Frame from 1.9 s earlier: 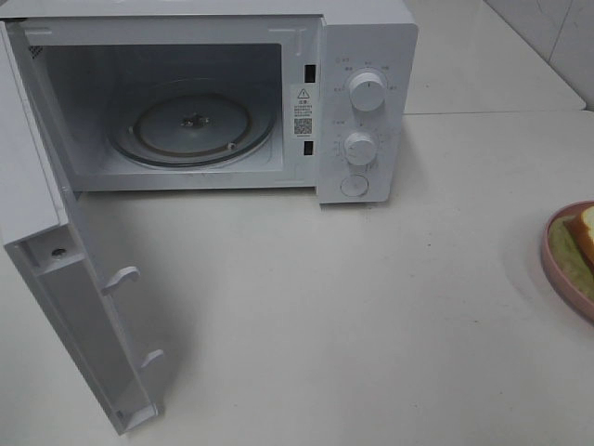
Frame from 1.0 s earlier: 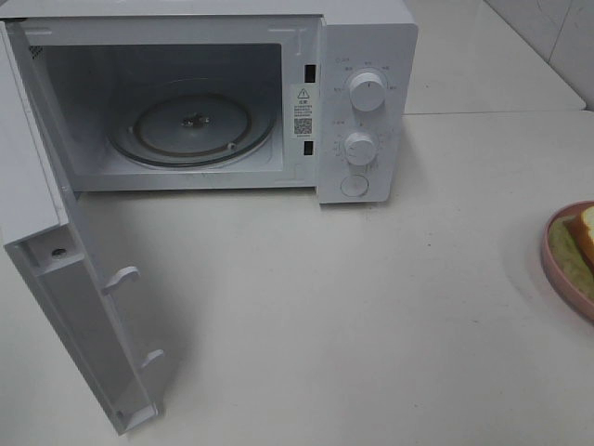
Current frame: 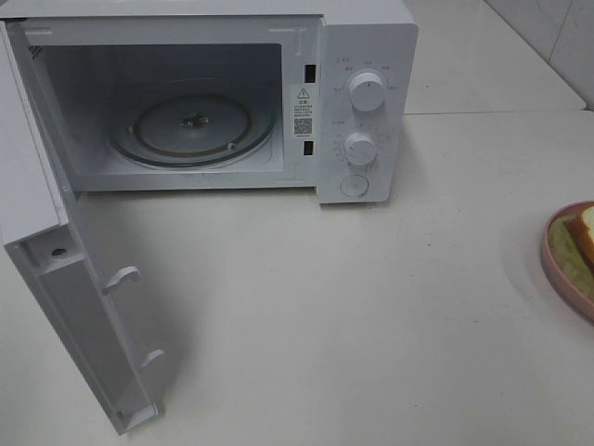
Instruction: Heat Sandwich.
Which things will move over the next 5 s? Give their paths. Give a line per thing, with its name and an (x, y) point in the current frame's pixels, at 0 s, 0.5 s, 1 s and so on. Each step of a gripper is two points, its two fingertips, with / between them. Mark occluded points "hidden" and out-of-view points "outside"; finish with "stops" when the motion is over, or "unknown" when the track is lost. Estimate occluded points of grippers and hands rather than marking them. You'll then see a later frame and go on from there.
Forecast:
white microwave door: (63, 223) (63, 223) (63, 223) (63, 223) (63, 223) (63, 223) (63, 223) (123, 186) (158, 148) (165, 129) (167, 120)
left gripper: outside outside outside outside outside outside outside (61, 144)/(75, 197) (130, 128)/(158, 178) (200, 107)/(247, 157) (242, 96)/(300, 146)

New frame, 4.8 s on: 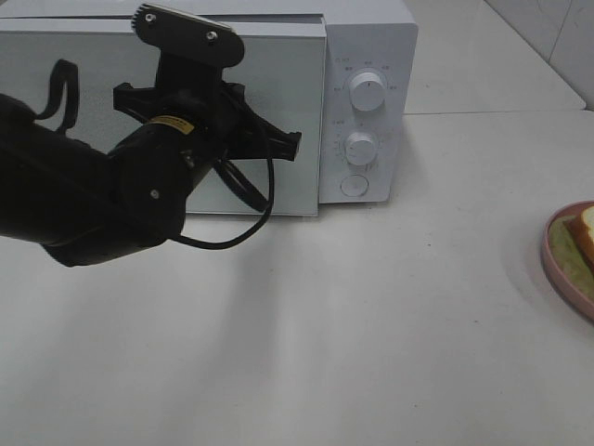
left gripper: (239, 95)/(298, 145) (246, 99)/(304, 148) (252, 105)/(310, 153) (257, 116)/(314, 164) (262, 127)/(318, 175) (264, 131)/(320, 178) (265, 129)/(322, 174) (268, 98)/(311, 128) (273, 88)/(302, 107) (278, 127)/(296, 153) (202, 129)/(210, 171)

